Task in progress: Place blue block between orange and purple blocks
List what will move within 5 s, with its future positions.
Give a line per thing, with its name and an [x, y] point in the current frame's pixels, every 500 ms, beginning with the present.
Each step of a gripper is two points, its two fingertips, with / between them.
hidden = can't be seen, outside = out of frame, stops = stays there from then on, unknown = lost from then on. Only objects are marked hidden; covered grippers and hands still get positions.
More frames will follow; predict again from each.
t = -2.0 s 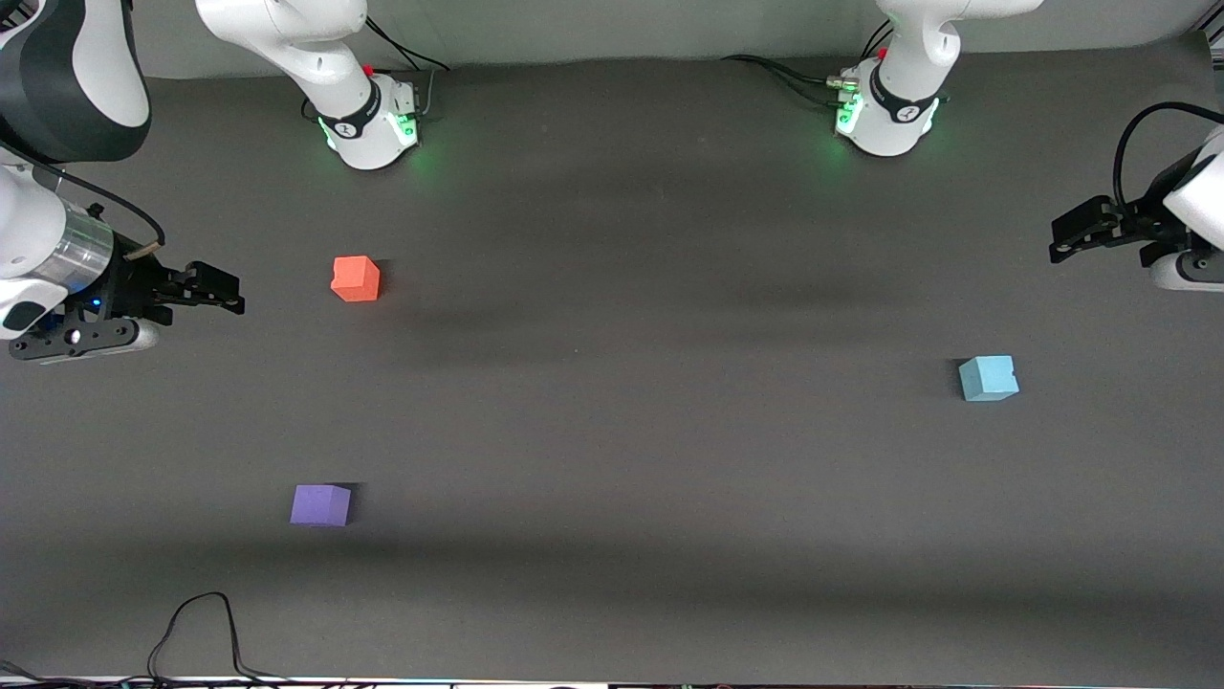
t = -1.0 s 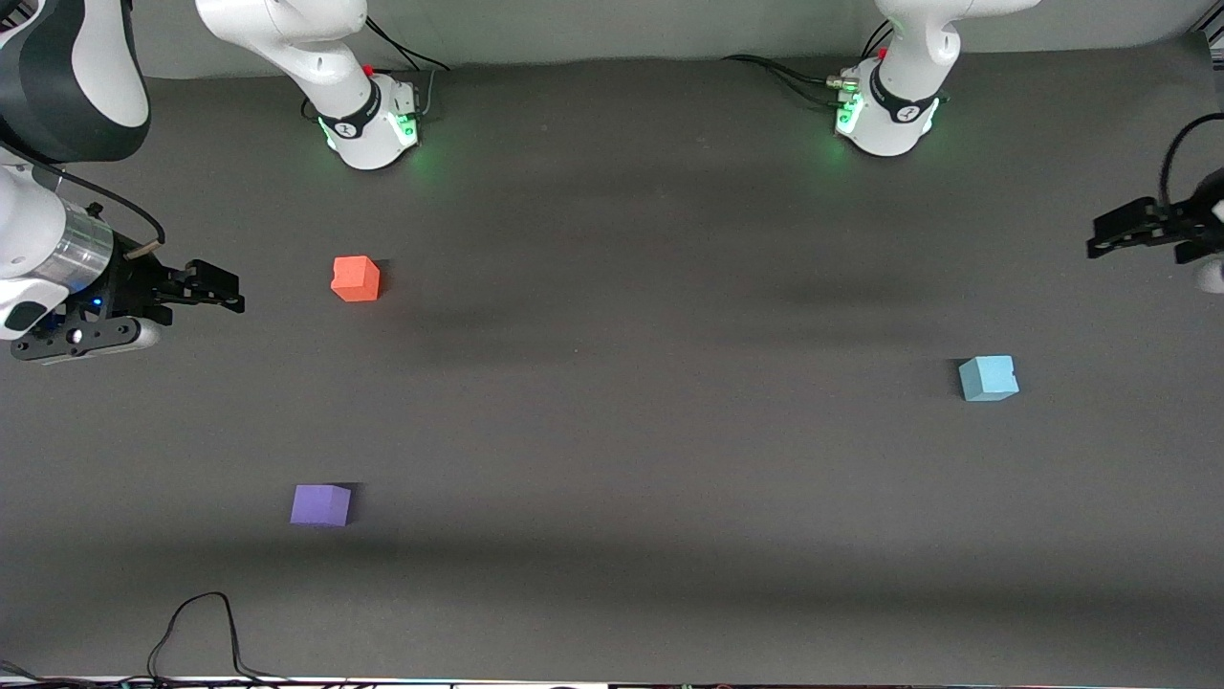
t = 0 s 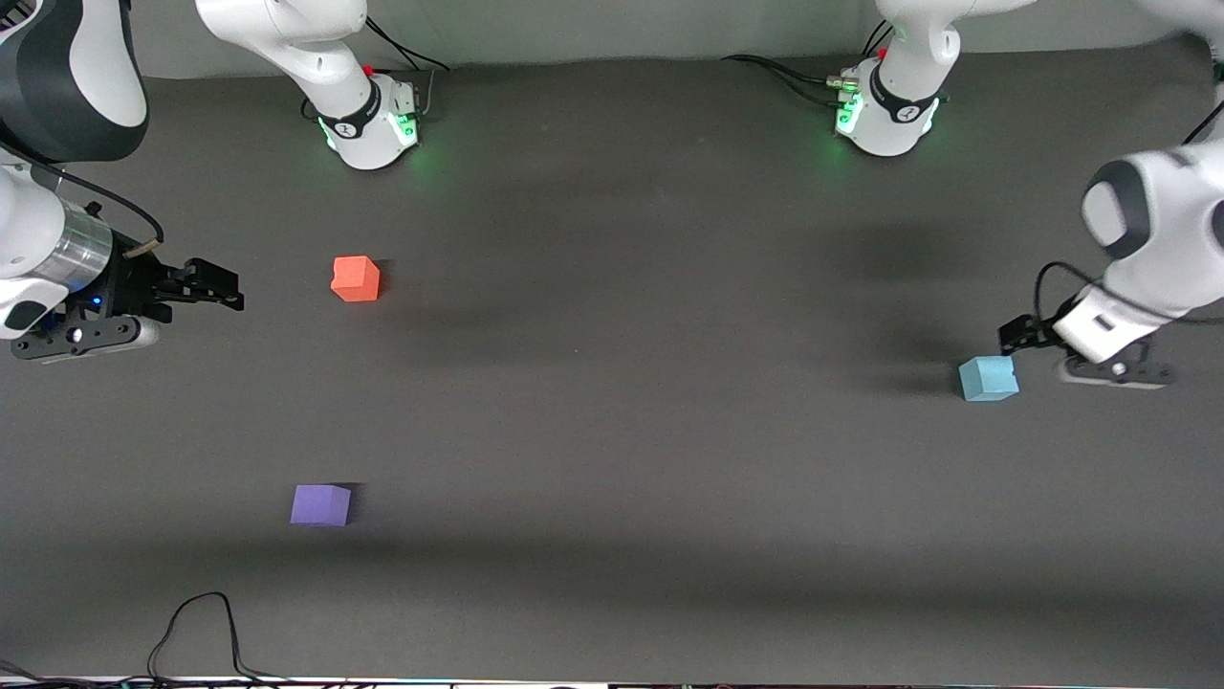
light blue block: [989, 377] [995, 381] [1001, 384] [1003, 379] [993, 352] hidden [597, 337] [589, 344] stops
robot's left gripper: [1009, 349]/[1070, 354] [963, 375]/[1015, 379] [969, 381]/[1001, 384] [1009, 382]/[1044, 385] [939, 352]/[982, 351] [672, 342]/[708, 336] [573, 335]/[603, 332] [570, 344]/[602, 342] [573, 358]/[627, 349] [748, 370]/[815, 361] [1001, 358]/[1070, 359]
robot's right gripper: [174, 315]/[239, 304] [174, 315]/[239, 304] [174, 315]/[239, 304] [173, 314]/[239, 303] [169, 312]/[235, 300] [165, 307]/[231, 295] [166, 306]/[231, 293] [167, 306]/[233, 293] [169, 306]/[234, 293] [245, 289]/[309, 274] [438, 209]/[508, 204]

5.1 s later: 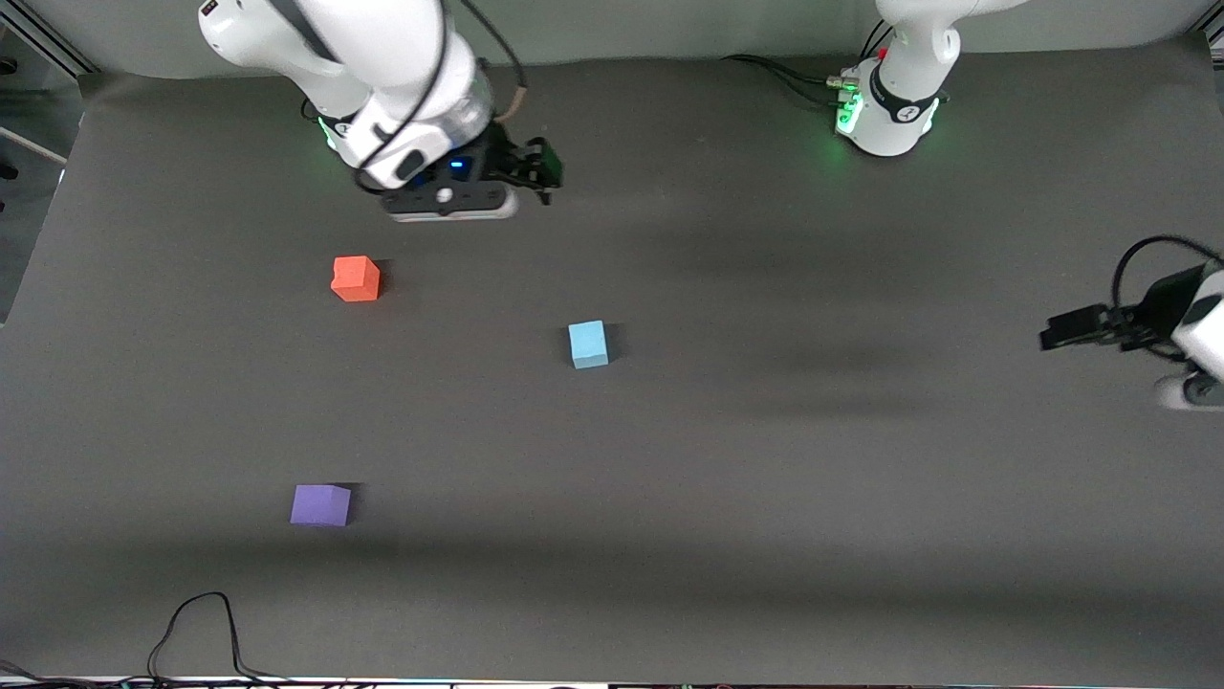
light blue block: [589, 344] [589, 344] [589, 344] [589, 344] [589, 344] [584, 343] [529, 328] [412, 317] [276, 322] [225, 335] [264, 355]
robot's left gripper: [1041, 343]/[1114, 344] [1069, 295]/[1152, 297] [1065, 294]/[1149, 295] [1044, 279]/[1130, 283] [1053, 267]/[1140, 270] [1051, 262]/[1137, 265] [1056, 265]/[1141, 266] [1054, 265]/[1139, 266] [1049, 266]/[1133, 267] stops
robot's right gripper: [471, 202]/[540, 199] [538, 241]/[601, 240] [560, 292]/[613, 289] [564, 325]/[613, 322] [561, 343]/[606, 341] [569, 352]/[597, 351] [539, 327]/[574, 325] [390, 309]/[433, 306] [270, 326]/[310, 325] [201, 319]/[236, 317] [254, 353]/[284, 353]

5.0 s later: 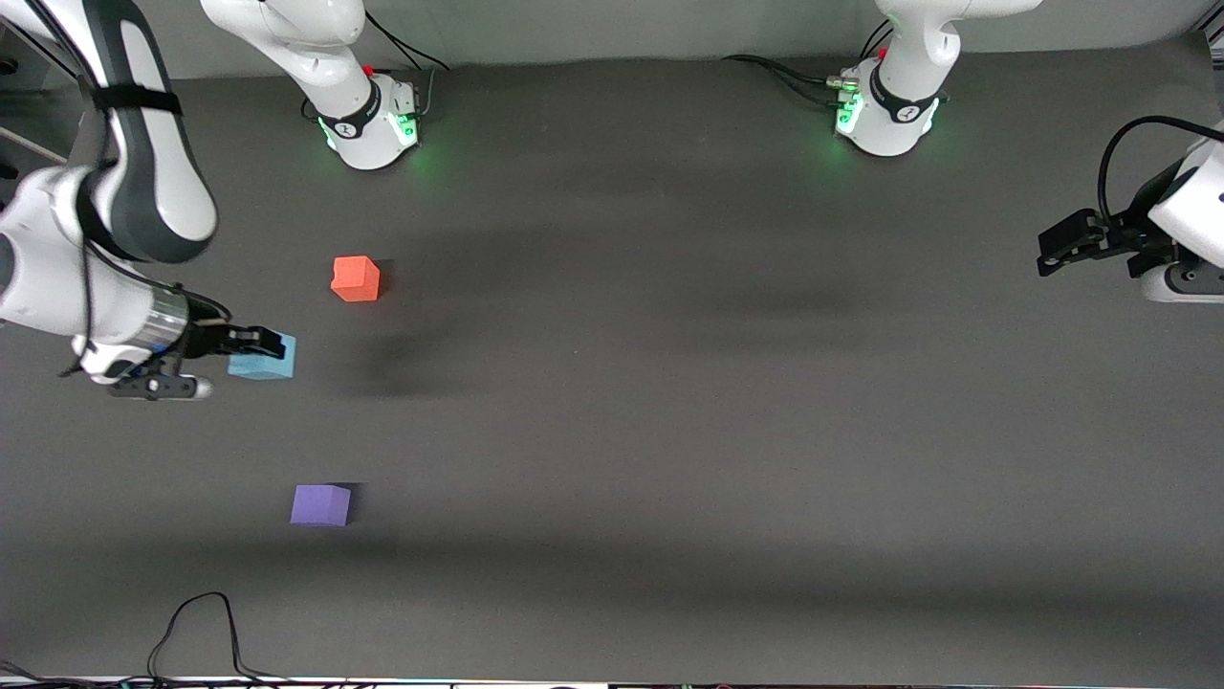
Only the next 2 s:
light blue block: [262, 354] [313, 380] [335, 389] stops
robot's right gripper: [252, 352]/[281, 352] [309, 382]/[334, 382] [321, 385]/[351, 385] [297, 388]/[344, 384] [228, 336]/[288, 325]

